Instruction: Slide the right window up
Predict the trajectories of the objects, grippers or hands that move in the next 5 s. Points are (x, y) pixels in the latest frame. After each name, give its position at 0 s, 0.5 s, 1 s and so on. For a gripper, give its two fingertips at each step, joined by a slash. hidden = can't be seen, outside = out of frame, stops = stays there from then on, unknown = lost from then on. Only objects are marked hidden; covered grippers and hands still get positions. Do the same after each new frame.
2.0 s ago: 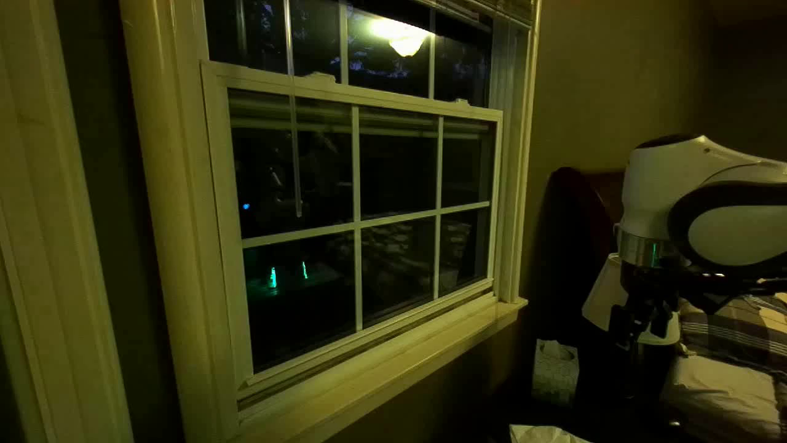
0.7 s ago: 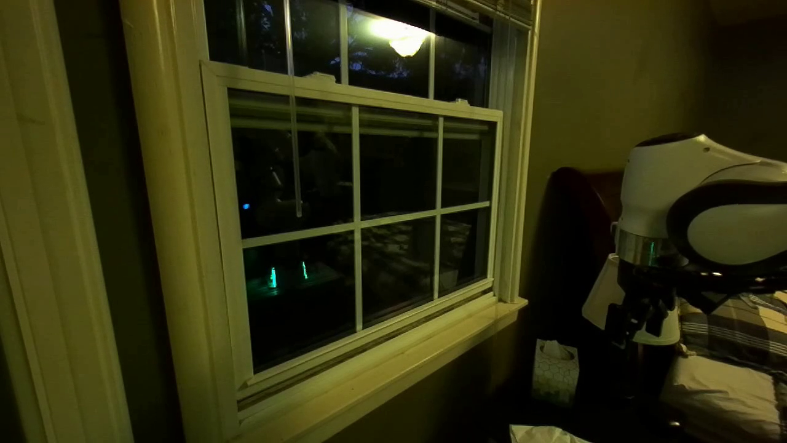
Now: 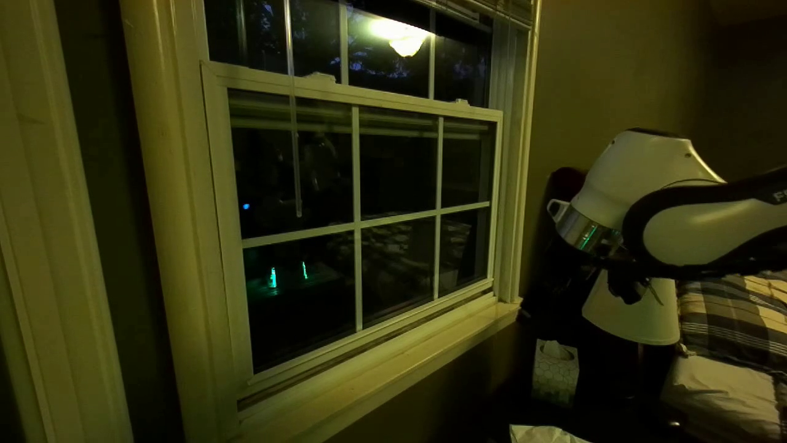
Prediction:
white six-pane window sash: (379, 218) (379, 218) (379, 218) (379, 218) (379, 218) (379, 218) (379, 218) (379, 218) (379, 218) (379, 213) (379, 195)
gripper: (542, 304)/(523, 323) (499, 270)/(479, 282) (484, 283)/(460, 292) (483, 283)/(458, 292) (478, 308)/(453, 317) (448, 332)/(423, 343) (418, 326)/(404, 332) (410, 326)/(409, 327) (407, 323)/(407, 323) (405, 321)/(405, 321) (405, 305)/(405, 305)

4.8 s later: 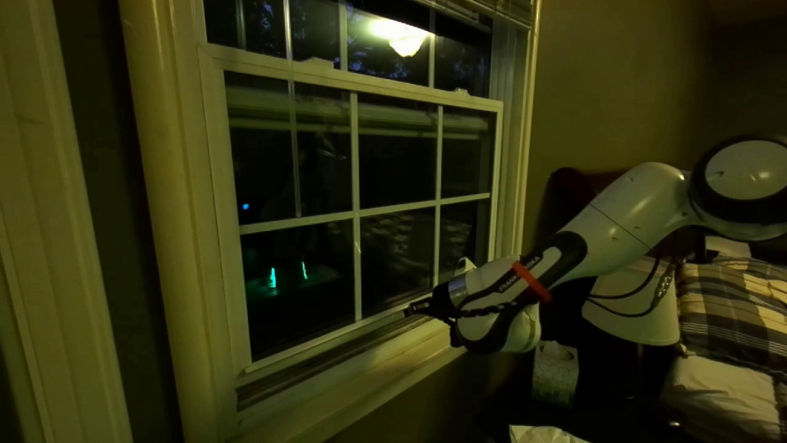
white six-pane window sash: (379, 206) (379, 180) (379, 171) (379, 164) stops
gripper: (405, 314)/(405, 314) (405, 291)/(405, 291) (405, 280)/(405, 280) (406, 280)/(406, 280) (406, 280)/(406, 280) (406, 280)/(406, 280) (389, 253)/(389, 253) (360, 165)/(360, 165) (376, 187)/(369, 192) (396, 222)/(380, 240) (432, 234)/(413, 246)

